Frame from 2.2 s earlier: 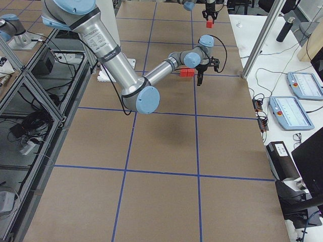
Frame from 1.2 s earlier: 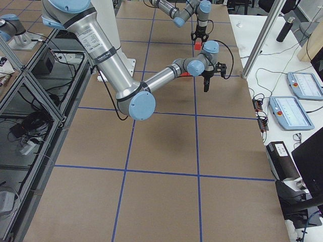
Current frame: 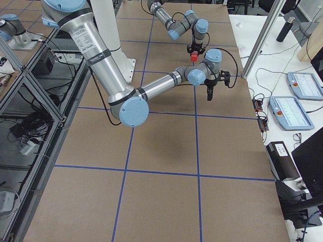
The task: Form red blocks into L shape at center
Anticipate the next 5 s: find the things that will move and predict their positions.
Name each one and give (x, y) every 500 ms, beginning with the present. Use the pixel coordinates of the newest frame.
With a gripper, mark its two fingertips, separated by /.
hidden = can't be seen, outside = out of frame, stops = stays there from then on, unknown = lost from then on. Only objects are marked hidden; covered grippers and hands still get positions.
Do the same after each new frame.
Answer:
red block: (194, 57) (193, 60) (192, 62) (191, 64) (190, 65) stops
robot's left gripper: (190, 58)/(196, 58) (189, 60)/(195, 61) (187, 63)/(193, 63) (186, 64)/(193, 64) stops

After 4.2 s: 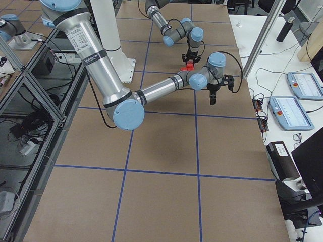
robot's left gripper: (186, 65)/(192, 66) (186, 65)/(192, 66) (186, 65)/(192, 66) (185, 66)/(191, 66) (185, 66)/(191, 67) (185, 66)/(191, 67) (184, 66)/(193, 67) (184, 64)/(195, 65) (193, 52)/(204, 54) (199, 35)/(208, 39) (205, 7)/(209, 14)
robot's right gripper: (211, 93)/(212, 104) (212, 93)/(212, 104) (212, 93)/(212, 104) (212, 93)/(212, 105) (212, 93)/(212, 105) (212, 93)/(212, 105) (212, 93)/(212, 105) (212, 93)/(213, 105) (214, 93)/(214, 105) (216, 96)/(217, 108) (218, 109)/(220, 122)

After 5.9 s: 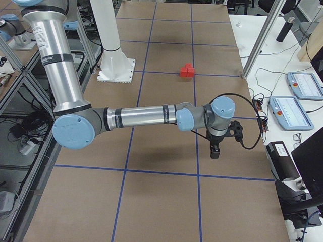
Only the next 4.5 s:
robot's left gripper: outside outside outside outside/(190, 1) outside/(191, 1) outside/(189, 1) outside/(186, 0) stops
robot's right gripper: (209, 140)/(212, 157) (196, 151)/(197, 168) (192, 143)/(192, 160) (186, 147)/(185, 163) (180, 152)/(179, 169) (181, 150)/(181, 167) stops

